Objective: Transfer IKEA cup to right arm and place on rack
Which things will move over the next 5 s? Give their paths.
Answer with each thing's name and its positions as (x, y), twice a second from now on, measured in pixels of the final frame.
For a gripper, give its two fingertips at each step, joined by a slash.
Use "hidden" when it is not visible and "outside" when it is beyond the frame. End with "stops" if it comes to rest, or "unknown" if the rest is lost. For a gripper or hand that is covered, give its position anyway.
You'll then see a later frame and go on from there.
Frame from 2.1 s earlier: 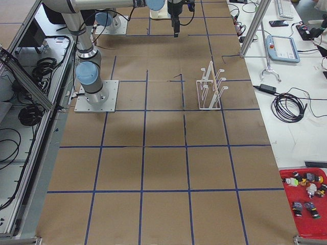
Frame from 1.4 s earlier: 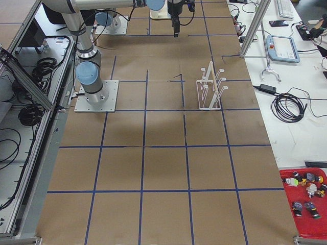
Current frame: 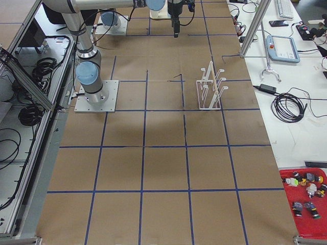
robot's left gripper: outside outside outside/(174, 4) (174, 5)/(175, 11) (173, 10)/(173, 15) (172, 9)/(172, 15) (172, 9)/(173, 14) (172, 11)/(172, 11) (173, 2)/(173, 2) outside outside

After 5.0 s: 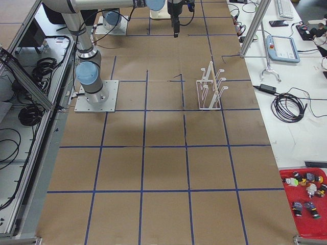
light blue cup: hidden hidden (205, 0) (202, 4) (199, 7) (196, 10) (195, 11) stops
robot's left gripper: outside outside outside (197, 1)/(197, 1) (196, 4)/(196, 4) (192, 7)/(192, 7) (190, 9)/(190, 9) stops
robot's right gripper: (174, 28)/(176, 37) (180, 21)/(182, 32) (191, 13)/(188, 26) (194, 9)/(187, 23) (190, 6)/(183, 19) (193, 6)/(187, 19) (195, 11)/(188, 23) (199, 11)/(190, 22) (200, 10)/(192, 21) (199, 7)/(191, 18) (200, 6)/(192, 17)

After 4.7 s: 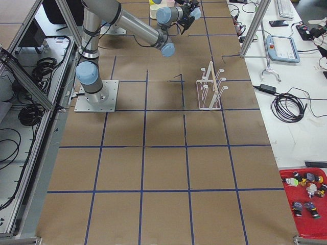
light blue cup: (196, 13) (196, 13) (196, 13) (196, 13) (197, 13) (197, 13) (200, 15) (207, 19) (218, 23) (224, 32) (229, 44)
robot's left gripper: (190, 9)/(190, 9) (190, 9)/(190, 9) (190, 9)/(190, 9) (191, 9)/(190, 9) (193, 8)/(189, 8) (196, 2)/(188, 2) outside outside outside/(202, 2) outside outside
robot's right gripper: (200, 7)/(192, 18) (200, 6)/(192, 17) (200, 8)/(194, 16) (200, 7)/(195, 16) (200, 7)/(195, 16) (200, 7)/(195, 15) (202, 8)/(197, 17) (212, 12)/(207, 22) (221, 18)/(220, 30) (231, 26)/(233, 36) (236, 42)/(240, 51)

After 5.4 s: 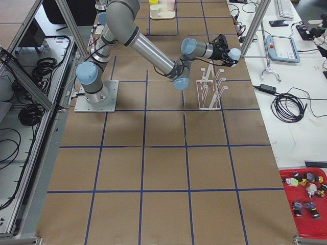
light blue cup: (234, 55) (229, 60) (225, 66) (222, 73) (220, 76) stops
robot's left gripper: outside outside outside outside/(156, 2) (156, 4)/(156, 10) (156, 7)/(155, 13) (155, 9)/(155, 14) (155, 11)/(154, 14) (157, 8)/(157, 8) outside outside
robot's right gripper: (235, 53)/(238, 62) (230, 60)/(233, 69) (226, 63)/(229, 72) (225, 62)/(228, 73) (226, 58)/(230, 70) (227, 39)/(234, 50) (218, 16)/(224, 28) (212, 7)/(213, 22) (209, 4)/(208, 19) stops

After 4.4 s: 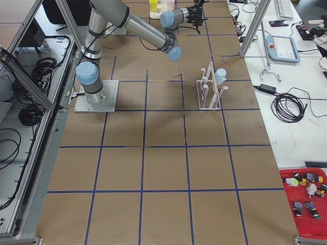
robot's left gripper: outside outside outside outside outside outside outside (197, 0)/(196, 0) (195, 2)/(194, 2) (194, 1)/(194, 1) outside
robot's right gripper: (208, 3)/(207, 18) (209, 3)/(207, 18) (210, 2)/(208, 18) (210, 2)/(208, 17) (208, 5)/(205, 21) (206, 8)/(200, 21) (206, 9)/(199, 22) (205, 7)/(199, 20) (205, 4)/(199, 17) (206, 2)/(200, 15) (207, 1)/(201, 14)

